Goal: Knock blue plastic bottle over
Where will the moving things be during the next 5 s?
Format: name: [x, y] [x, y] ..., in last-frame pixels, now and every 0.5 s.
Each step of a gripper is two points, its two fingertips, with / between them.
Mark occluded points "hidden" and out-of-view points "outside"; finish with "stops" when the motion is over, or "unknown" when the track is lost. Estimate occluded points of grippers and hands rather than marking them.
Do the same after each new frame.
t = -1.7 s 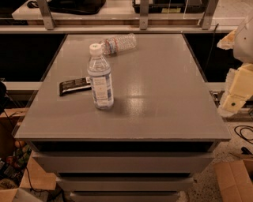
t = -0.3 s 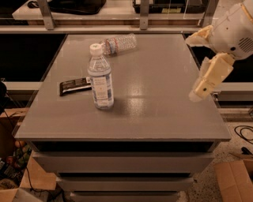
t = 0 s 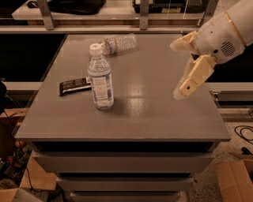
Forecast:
clear plastic bottle with blue and white label: [100, 79] [100, 79] [100, 79] [100, 79] [100, 79] [100, 79] [100, 79] [100, 79] [100, 79] [100, 79] [107, 78]
robot gripper: [176, 97]/[171, 47] [157, 93]/[153, 47] [141, 90]/[139, 46] [128, 88]/[126, 44] [117, 89]/[116, 45] [108, 90]/[108, 48] [101, 91]/[102, 50] [94, 89]/[95, 54] [86, 84]/[86, 62] [87, 84]/[88, 63] [96, 84]/[97, 63]

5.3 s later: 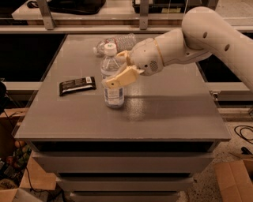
clear plastic bottle with blue and white label: [113, 77] [114, 77] [116, 76] [121, 74] [134, 67] [143, 60] [147, 53] [145, 57] [140, 65] [133, 76] [124, 86]
robot gripper: [104, 84]/[104, 62] [105, 84]/[106, 61] [107, 83]/[108, 61] [113, 81]/[114, 58] [125, 75]/[126, 52] [135, 70]/[136, 45] [140, 65]/[139, 39] [138, 69]/[136, 44] [134, 78]/[129, 54] [128, 89]/[121, 64] [122, 101]/[113, 73]

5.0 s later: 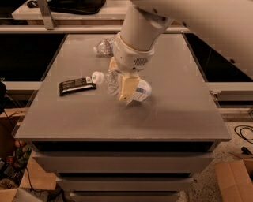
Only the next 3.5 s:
clear plastic bottle with blue and white label: [124, 86] [119, 91] [116, 94] [113, 95] [111, 96] [108, 96] [106, 95] [106, 95]
robot gripper: [122, 101]/[113, 73] [116, 107]/[108, 79] [112, 110]/[103, 81] [109, 111]/[100, 83] [106, 112]/[97, 84] [101, 112]/[93, 84] [98, 111]/[91, 84] [97, 111]/[90, 84]

